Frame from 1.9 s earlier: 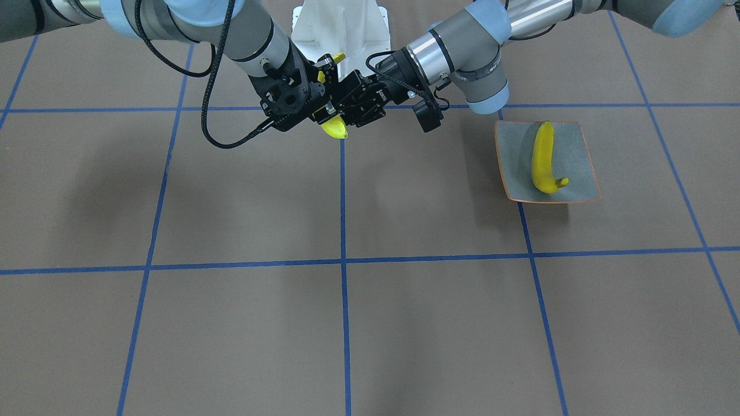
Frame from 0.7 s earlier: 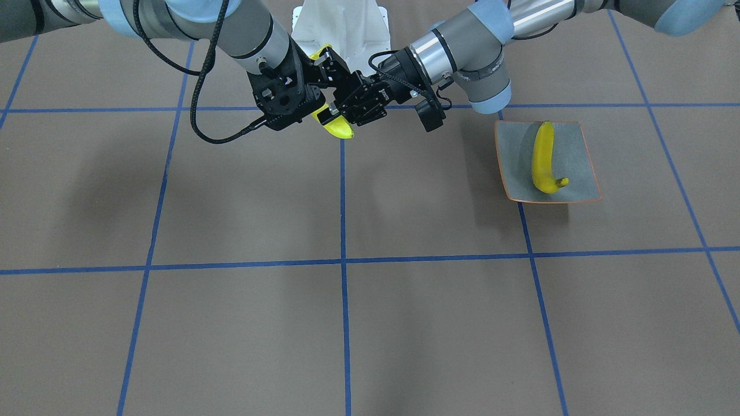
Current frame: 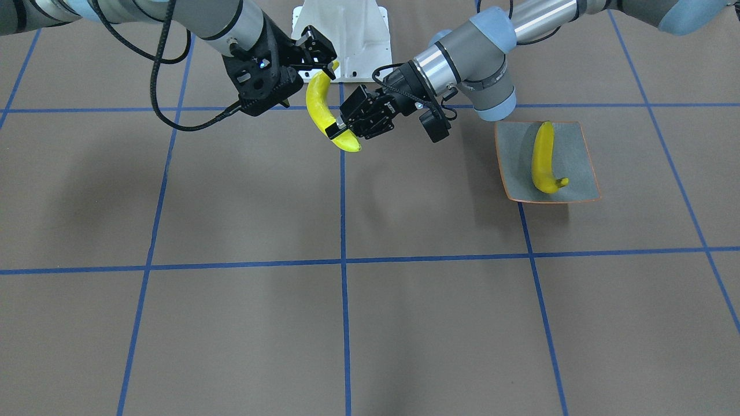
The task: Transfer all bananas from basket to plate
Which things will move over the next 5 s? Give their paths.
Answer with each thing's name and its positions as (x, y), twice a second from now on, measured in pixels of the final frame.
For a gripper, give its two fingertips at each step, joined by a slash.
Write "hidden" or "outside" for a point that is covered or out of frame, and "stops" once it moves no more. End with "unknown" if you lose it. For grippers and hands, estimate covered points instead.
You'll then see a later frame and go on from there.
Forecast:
yellow banana: (320, 112) (385, 132) (449, 151) (501, 164) (514, 156) (523, 151) (525, 152) (527, 153) (528, 158) (529, 164) (530, 164)
robot's left gripper: (337, 142)/(328, 135) (370, 178)/(360, 174) (466, 201)/(456, 199) (524, 197)/(514, 193) (539, 179)/(527, 175) (535, 178)/(522, 174) (535, 179)/(523, 176) (542, 182)/(528, 179) (558, 182)/(528, 175) (598, 190)/(565, 185) (638, 198)/(600, 194)
robot's right gripper: (332, 80)/(290, 105) (287, 85)/(244, 108) (230, 120)/(185, 136) (209, 143)/(163, 154) (216, 147)/(170, 157) (218, 147)/(172, 158) (219, 148)/(174, 158) (221, 149)/(175, 159) (219, 153)/(172, 163) (157, 185)/(106, 194) (17, 199)/outside

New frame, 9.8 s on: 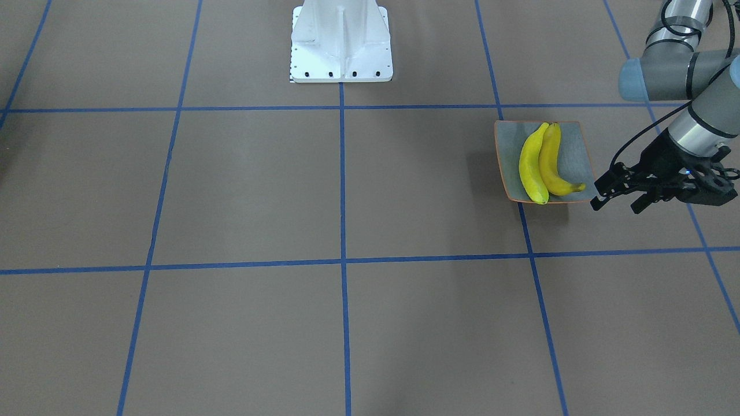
yellow banana: hidden hidden hidden hidden hidden hidden hidden hidden (85, 193) (154, 174) (224, 156)
robot's left gripper: (632, 211)/(594, 207) (632, 211)/(594, 207) (632, 211)/(594, 207) (632, 211)/(594, 207) (632, 211)/(594, 207) (631, 211)/(593, 207) (627, 212)/(589, 208) (614, 217)/(577, 214) (554, 214)/(519, 213) (461, 197)/(428, 193) (395, 180)/(363, 166)
robot's right gripper: outside outside outside outside outside outside outside outside (82, 189)/(58, 199) (197, 163)/(176, 169) (254, 142)/(233, 147)

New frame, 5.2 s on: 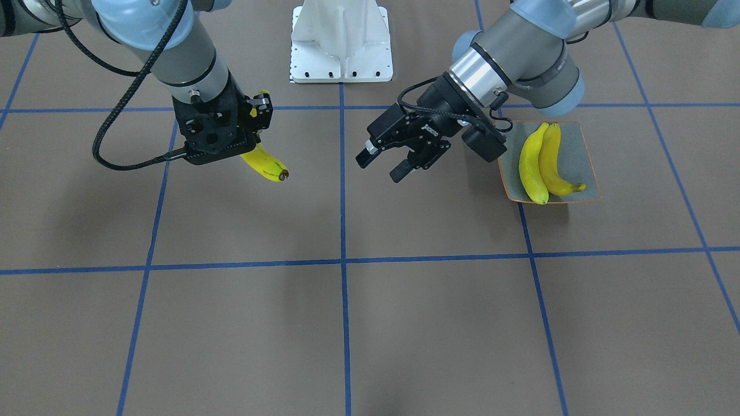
yellow banana: (257, 147) (272, 143) (284, 140) (295, 139) (304, 139) stops
robot's left gripper: (371, 171)/(340, 152) (357, 175)/(326, 157) (350, 173)/(318, 157) (341, 170)/(310, 153) (336, 169)/(304, 153) (325, 165)/(295, 150) (320, 166)/(293, 153) (315, 167)/(295, 157) (310, 165)/(296, 159) (311, 166)/(297, 159) (318, 176)/(304, 170)
robot's right gripper: (263, 138)/(243, 143) (280, 133)/(260, 139) (294, 132)/(275, 137) (301, 133)/(281, 138) (302, 131)/(282, 137) (302, 131)/(283, 137) (302, 131)/(283, 136) (302, 131)/(283, 136) (303, 130)/(283, 135) (309, 124)/(271, 135) (303, 110)/(254, 124)

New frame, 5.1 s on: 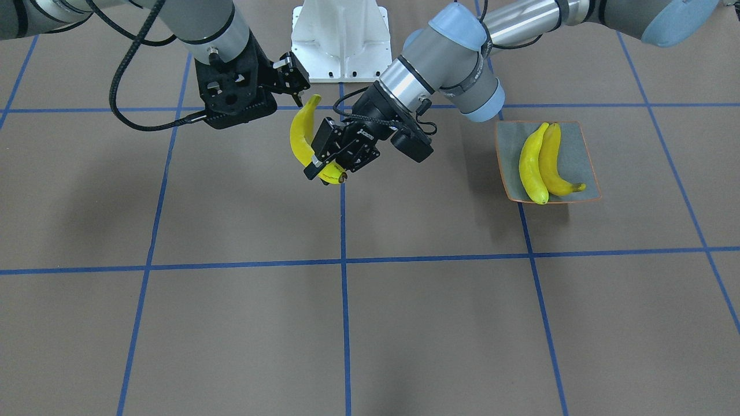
yellow banana: (305, 141) (358, 159) (406, 167) (448, 155) (490, 143) (518, 136) (517, 138) (519, 142) (521, 147) (521, 155) (521, 161)
robot's left gripper: (321, 180)/(307, 175) (350, 204)/(336, 201) (448, 204)/(435, 204) (496, 189)/(483, 189) (525, 173)/(509, 173) (526, 171)/(509, 171) (524, 174)/(508, 174) (527, 178)/(511, 178) (529, 180)/(512, 180) (534, 182)/(512, 181) (542, 179)/(504, 176)
robot's right gripper: (299, 107)/(250, 121) (261, 99)/(210, 113) (218, 118)/(165, 127) (208, 132)/(155, 138) (206, 139)/(152, 143) (205, 144)/(151, 148) (206, 146)/(153, 149) (209, 147)/(156, 150) stops

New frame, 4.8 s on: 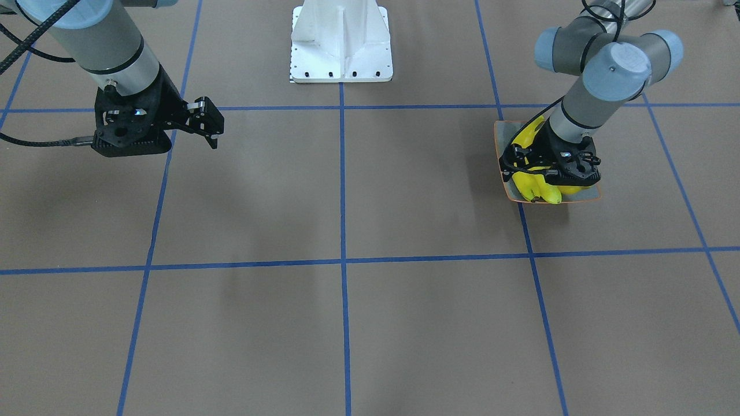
robot's left gripper: (544, 180)/(506, 178) (539, 177)/(499, 173) (524, 196)/(482, 193) (507, 210)/(464, 208) (495, 215)/(451, 214) (487, 222)/(442, 220) (482, 224)/(436, 223) stops
robot's right gripper: (213, 146)/(161, 150) (210, 146)/(157, 150) (142, 160)/(84, 166) outside outside outside outside outside outside outside outside

